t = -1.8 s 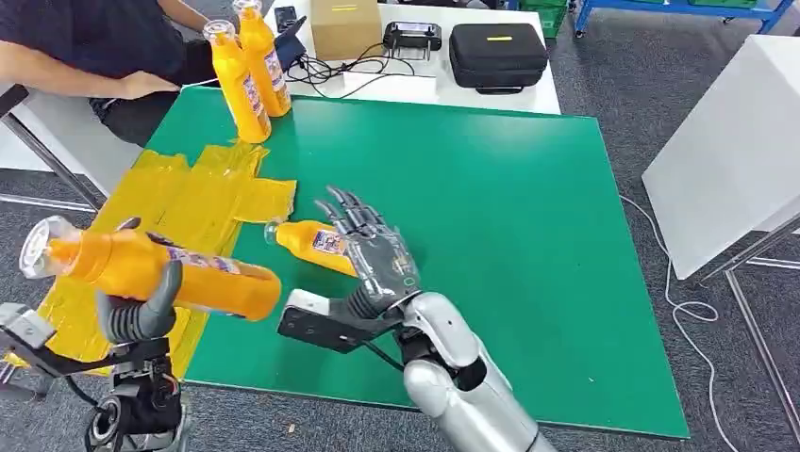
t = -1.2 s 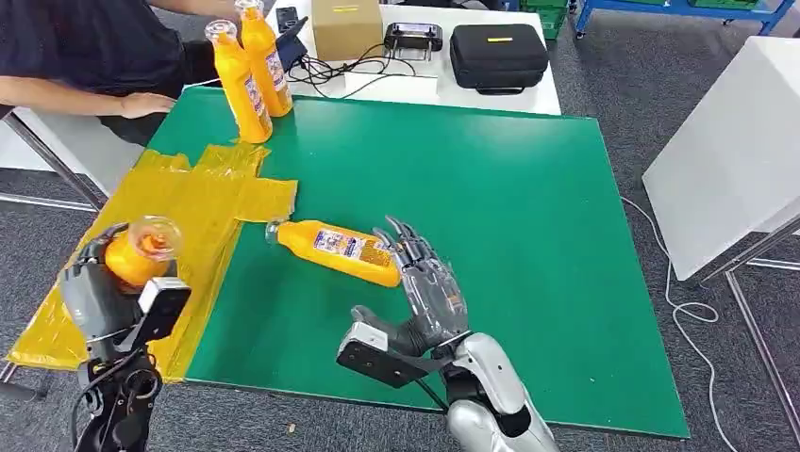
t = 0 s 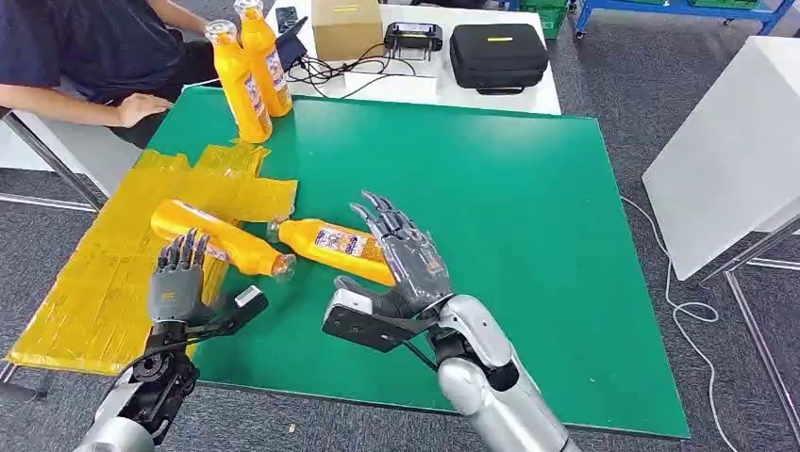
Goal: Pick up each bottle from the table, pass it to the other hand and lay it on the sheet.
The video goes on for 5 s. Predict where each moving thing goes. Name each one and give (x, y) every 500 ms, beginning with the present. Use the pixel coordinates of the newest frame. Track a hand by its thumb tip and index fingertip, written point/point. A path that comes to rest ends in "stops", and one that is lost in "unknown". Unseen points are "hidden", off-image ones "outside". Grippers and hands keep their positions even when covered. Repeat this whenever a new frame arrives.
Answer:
orange juice bottle: (219, 238) (234, 227) (209, 208) (158, 131) (171, 60) (209, 61) stops
left robot hand: (224, 296)/(205, 236) (220, 292)/(192, 236) (182, 266)/(160, 220) (134, 227)/(129, 179) (144, 217)/(149, 155) (145, 223)/(151, 156) (145, 230)/(151, 159) (143, 230)/(151, 158) (123, 254)/(132, 179) (111, 268)/(122, 193) (129, 263)/(115, 194)
right robot hand: (338, 281)/(352, 206) (336, 272)/(351, 204) (347, 264)/(366, 203) (370, 252)/(392, 202) (374, 254)/(391, 207) (370, 269)/(383, 223) (371, 280)/(383, 237) (379, 285)/(394, 240) (381, 288)/(400, 238) (370, 274)/(392, 220) (360, 227)/(388, 166)
human hand on the left: (159, 100)/(172, 105) (169, 72)/(176, 82) (196, 161)/(180, 183) (149, 122)/(150, 145) (180, 93)/(203, 104) (195, 67)/(210, 78) (177, 22)/(184, 33) (177, 2)/(186, 9) (177, 3)/(187, 10) (179, 8)/(188, 18) (191, 40)/(201, 49)

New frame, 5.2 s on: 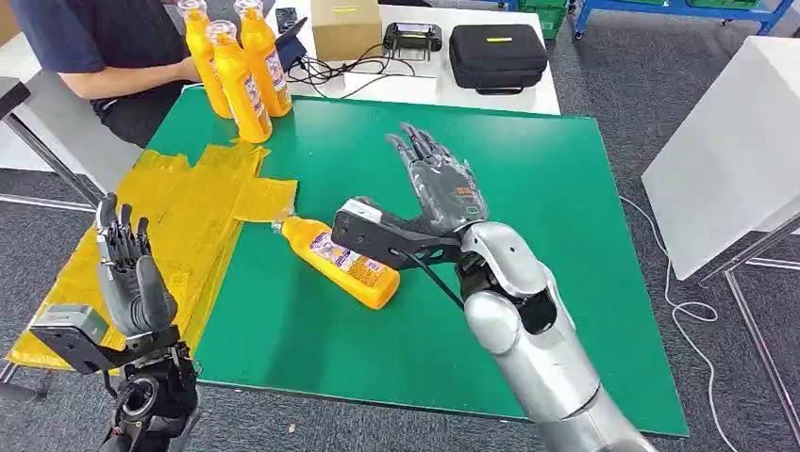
left robot hand: (142, 260)/(109, 195) (95, 273)/(100, 196) (117, 272)/(127, 189) (138, 267)/(155, 181) (155, 254)/(178, 171) (159, 249)/(183, 167) (159, 247)/(185, 164) (153, 244)/(181, 161) (137, 236)/(166, 152) (120, 231)/(148, 146) (112, 228)/(140, 142)
right robot hand: (358, 201)/(389, 136) (312, 215)/(329, 169) (333, 245)/(353, 198) (355, 270)/(377, 222) (371, 276)/(391, 228) (373, 279)/(391, 236) (371, 280)/(388, 236) (370, 281)/(386, 243) (369, 283)/(383, 244) (372, 290)/(387, 250) (378, 300)/(395, 259)
human hand on the left: (198, 59)/(210, 66) (184, 25)/(195, 32) (184, 25)/(196, 32) (187, 31)/(198, 38) (191, 48)/(204, 54) (191, 48)/(204, 54) (191, 43)/(204, 50) (185, 28)/(197, 35) (176, 5)/(186, 13) (185, 18)/(196, 26) (187, 27)/(199, 34)
human hand on the right: outside (176, 12)/(178, 32) (173, 12)/(173, 30) (171, 11)/(170, 29) outside outside outside outside (208, 11)/(188, 19) outside outside

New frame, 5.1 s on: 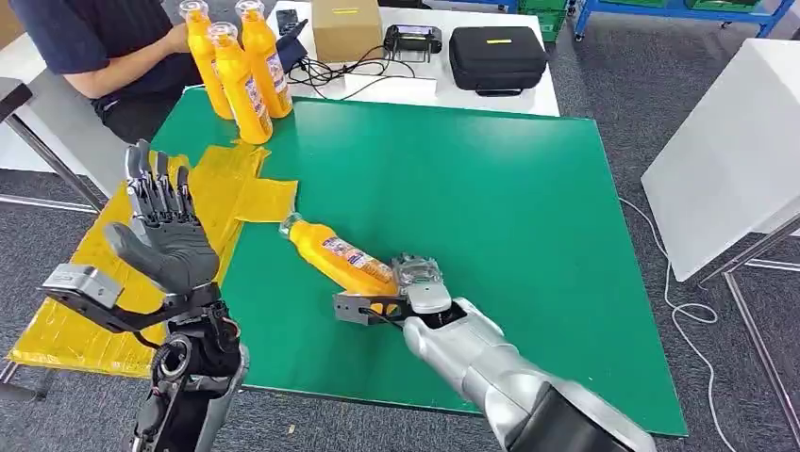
orange juice bottle: (344, 263) (339, 268) (344, 252) (339, 258) (342, 256) (344, 257) (352, 262) (356, 265) stops
left robot hand: (110, 228)/(139, 142) (109, 228)/(135, 145) (106, 246)/(131, 164) (87, 266)/(110, 184) (75, 284)/(95, 199) (62, 292)/(83, 203) (64, 296)/(86, 206) (67, 296)/(90, 205) (71, 286)/(96, 196) (76, 268)/(101, 181) (81, 250)/(107, 166)
right robot hand: (379, 301)/(395, 260) (389, 300)/(408, 261) (406, 236)/(436, 186) (405, 154)/(440, 102) (356, 165)/(379, 109) (302, 207)/(317, 150) (320, 228)/(339, 176) (324, 252)/(346, 198) (324, 273)/(343, 214) (342, 285)/(361, 232) (361, 296)/(378, 249)
human hand on the left: (186, 26)/(199, 34) (190, 37)/(202, 44) (184, 20)/(195, 27) (182, 24)/(193, 33) (173, 19)/(184, 31) (172, 60)/(183, 71) (198, 101)/(212, 116) (195, 83)/(208, 97) (167, 17)/(177, 30) stops
human hand on the right: outside outside outside (179, 13)/(179, 29) (192, 17)/(182, 27) (191, 54)/(181, 71) outside outside (172, 21)/(164, 56) (174, 20)/(168, 53) (175, 19)/(172, 50)

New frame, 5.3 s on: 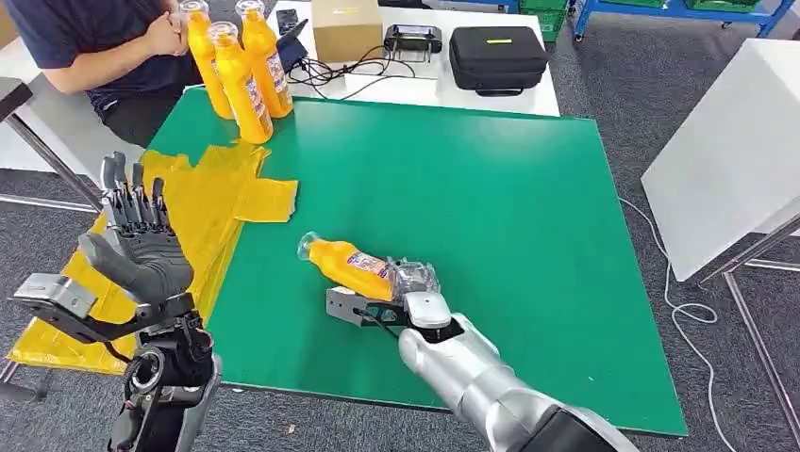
orange juice bottle: (360, 271) (362, 266) (362, 205) (320, 187) (230, 237) (218, 242) (206, 247) (198, 253) (194, 258) (200, 265) (159, 286)
left robot hand: (84, 240)/(110, 157) (111, 235)/(146, 164) (177, 242)/(192, 191) (217, 245)/(200, 196) (241, 245)/(214, 188) (237, 245)/(210, 191) (234, 246)/(206, 194) (226, 252)/(200, 200) (222, 253)/(201, 210) (228, 261)/(204, 216) (195, 278)/(148, 238)
right robot hand: (372, 303)/(389, 260) (379, 298)/(395, 256) (382, 253)/(400, 201) (355, 253)/(363, 181) (277, 297)/(282, 219) (272, 296)/(271, 221) (268, 296)/(260, 222) (265, 300)/(256, 225) (262, 305)/(252, 228) (269, 313)/(260, 230) (404, 306)/(420, 241)
human hand on the left: (172, 15)/(185, 30) (176, 15)/(188, 29) (170, 11)/(182, 24) (167, 8)/(181, 22) (170, 7)/(185, 19) (166, 3)/(179, 10) (162, 0)/(174, 1) (158, 0)/(170, 1) (154, 0)/(165, 1) outside outside
human hand on the right: (176, 19)/(174, 49) (180, 20)/(178, 49) (177, 16)/(175, 43) (174, 11)/(170, 35) (174, 5)/(162, 15) outside outside outside (172, 1)/(161, 6) outside outside

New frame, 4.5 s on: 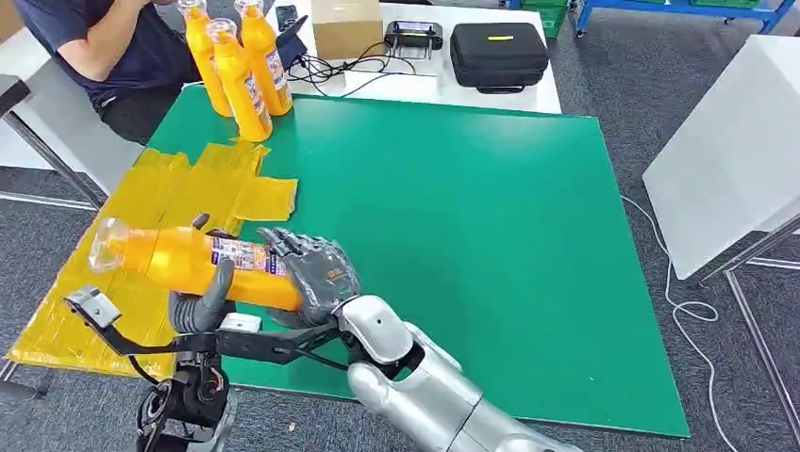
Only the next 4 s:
orange juice bottle: (200, 265) (159, 286) (116, 294) (191, 218) (231, 198) (213, 215) (191, 236) (214, 238) (254, 220)
left robot hand: (228, 261)/(204, 216) (195, 278)/(148, 238) (165, 281)/(89, 247) (220, 245)/(194, 173) (260, 221)/(247, 153) (249, 230)/(233, 174) (232, 246)/(216, 199) (242, 258)/(226, 208) (262, 258)/(236, 197)
right robot hand: (269, 313)/(260, 230) (404, 306)/(420, 241) (496, 301)/(523, 246) (517, 298)/(535, 243) (523, 306)/(540, 252) (529, 310)/(543, 257) (537, 316)/(547, 264) (546, 325)/(553, 273) (552, 315)/(558, 263)
human hand on the right: outside outside (171, 8)/(179, 29) (169, 11)/(167, 38) (166, 4)/(161, 27) (164, 5)/(153, 26) (164, 8)/(147, 29) stops

